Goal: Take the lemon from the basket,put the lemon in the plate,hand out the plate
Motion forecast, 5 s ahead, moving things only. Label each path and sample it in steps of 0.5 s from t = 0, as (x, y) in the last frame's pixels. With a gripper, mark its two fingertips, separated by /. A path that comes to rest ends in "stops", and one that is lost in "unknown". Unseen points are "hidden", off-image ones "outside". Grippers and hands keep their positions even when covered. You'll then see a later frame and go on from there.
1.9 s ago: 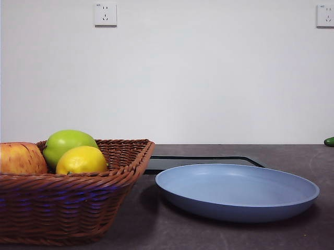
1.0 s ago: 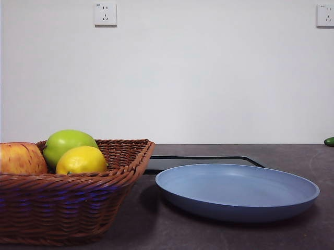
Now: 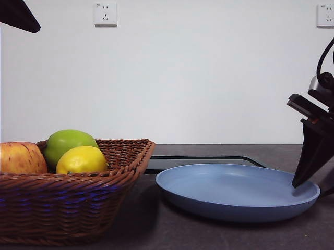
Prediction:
yellow lemon: (81, 166) (81, 166) (81, 166) (81, 166) (97, 126) (169, 74) (222, 86) (235, 112) (224, 111) (192, 137) (190, 149)
blue plate: (237, 192) (243, 167) (265, 117) (269, 104) (270, 112) (259, 125) (248, 131) (245, 132) (224, 124) (208, 144) (204, 156)
left gripper: (36, 32)/(40, 27) (33, 43)/(56, 9) (53, 98)/(92, 80) (58, 167)/(103, 163) (78, 126)/(119, 127) (151, 81)/(193, 72) (204, 93)/(249, 86) (209, 101)/(254, 92) outside outside outside
right gripper: (294, 186)/(317, 197) (302, 166)/(309, 174) (328, 112)/(332, 121) (332, 99)/(333, 107) (332, 106)/(333, 113) (318, 121)/(322, 128) (306, 129)/(312, 136) (303, 127)/(310, 135) (274, 119)/(281, 123) (249, 140)/(254, 143) (241, 148)/(254, 155)

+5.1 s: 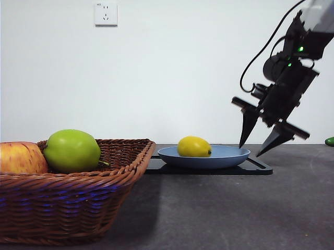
yellow lemon: (194, 148) (185, 150) stops
left gripper: outside outside (40, 13)/(43, 8) (22, 11)/(25, 6) (12, 7)/(15, 2) (13, 7)/(15, 3) outside outside outside outside outside
right gripper: (240, 147)/(257, 156) outside outside outside (304, 14)/(306, 20) (304, 13)/(307, 19) (306, 10)/(308, 16) (307, 7)/(309, 12) (308, 5)/(311, 11) (309, 4)/(311, 9) (318, 0)/(321, 2)

